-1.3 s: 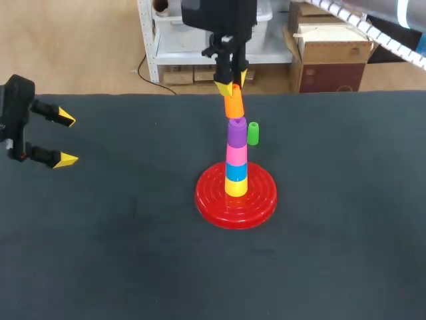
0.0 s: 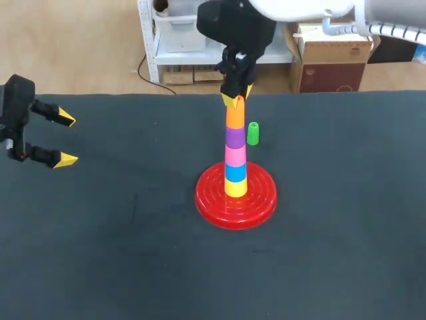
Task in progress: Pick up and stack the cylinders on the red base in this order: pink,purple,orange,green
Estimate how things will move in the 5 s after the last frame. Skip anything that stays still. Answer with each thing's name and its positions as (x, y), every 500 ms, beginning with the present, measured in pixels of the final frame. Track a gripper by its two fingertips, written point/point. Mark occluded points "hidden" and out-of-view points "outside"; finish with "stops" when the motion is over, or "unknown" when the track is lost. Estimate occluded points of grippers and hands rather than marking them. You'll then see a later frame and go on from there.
green cylinder: (253, 133) (253, 133) (253, 133) (253, 133) (253, 133) (253, 133) (253, 133) (253, 121) (257, 73) (244, 62) (232, 76)
robot's right gripper: (232, 106)/(240, 100) (233, 115)/(241, 108) (226, 88)/(244, 70) (260, 102)/(276, 79) (256, 125)/(265, 102) (254, 135)/(263, 112) (253, 137)/(259, 118) (252, 120)/(254, 114) (263, 57)/(265, 51) (244, 48)/(247, 41) (232, 70)/(237, 62)

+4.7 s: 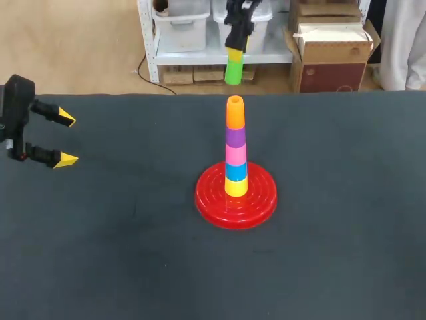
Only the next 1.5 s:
green cylinder: (234, 69) (232, 81) (236, 87) (234, 90)
robot's right gripper: (235, 58)/(239, 51) (230, 74)/(236, 65) (234, 80)/(240, 72) (232, 83)/(237, 76)

